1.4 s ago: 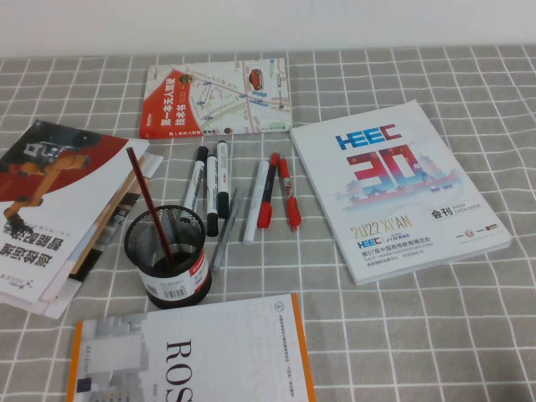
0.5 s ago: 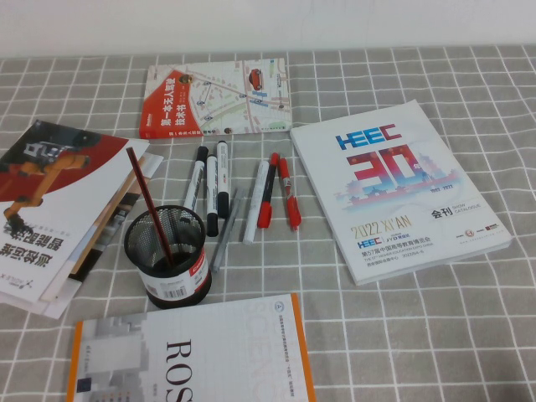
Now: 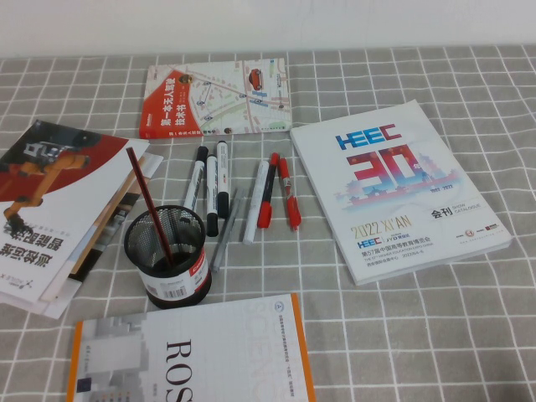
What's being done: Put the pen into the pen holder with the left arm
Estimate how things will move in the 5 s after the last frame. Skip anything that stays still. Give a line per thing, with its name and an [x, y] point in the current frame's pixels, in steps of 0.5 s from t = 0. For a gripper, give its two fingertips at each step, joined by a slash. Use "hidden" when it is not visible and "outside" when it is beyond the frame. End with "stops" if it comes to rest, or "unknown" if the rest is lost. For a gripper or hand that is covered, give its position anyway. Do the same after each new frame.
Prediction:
black robot gripper: outside outside outside outside outside [102, 101]/[110, 94] [142, 107]/[149, 102] [162, 123]/[173, 122] [171, 147]/[186, 148] [179, 171]/[198, 175] [175, 182]/[196, 186]

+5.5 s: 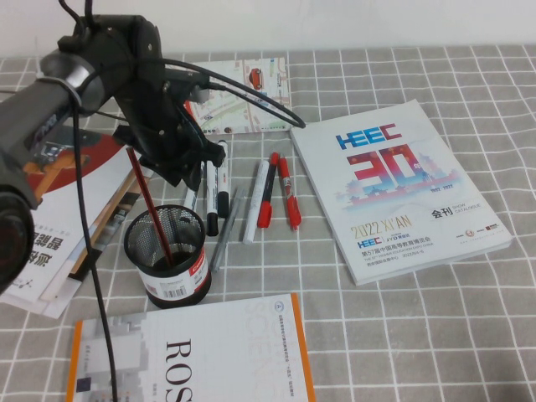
white marker with black cap: [194, 183] [194, 183] [194, 183] [190, 149] [176, 53] hidden [62, 13] [59, 100] [101, 124] [152, 163] [157, 182]
white marker with black cap: [223, 179] [223, 179] [229, 179] [233, 180] stops
black robot gripper: [174, 185]/[195, 189] [171, 195]/[200, 202] [173, 198]/[192, 203] [170, 164]/[186, 168] [159, 76]/[175, 80] outside [50, 40]/[77, 39] [46, 125]/[75, 128] [95, 147]/[122, 152] [145, 180]/[168, 183] [149, 198]/[171, 202]

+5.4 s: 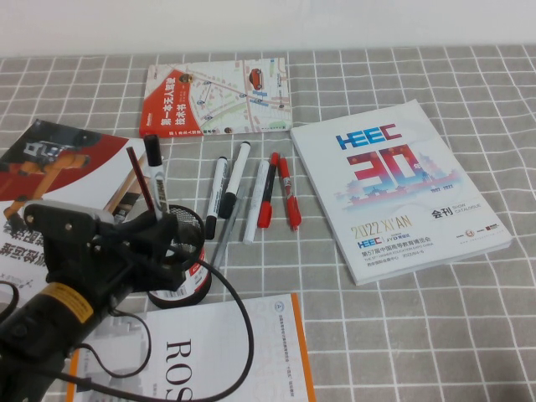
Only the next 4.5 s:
white marker with black cap: [161, 198] [160, 224] [161, 230] stops
dark red pencil: [153, 213] [145, 218] stops
black robot gripper: [152, 213]/[173, 217] [144, 212]/[176, 218] [112, 194]/[136, 198] outside outside outside outside outside outside outside

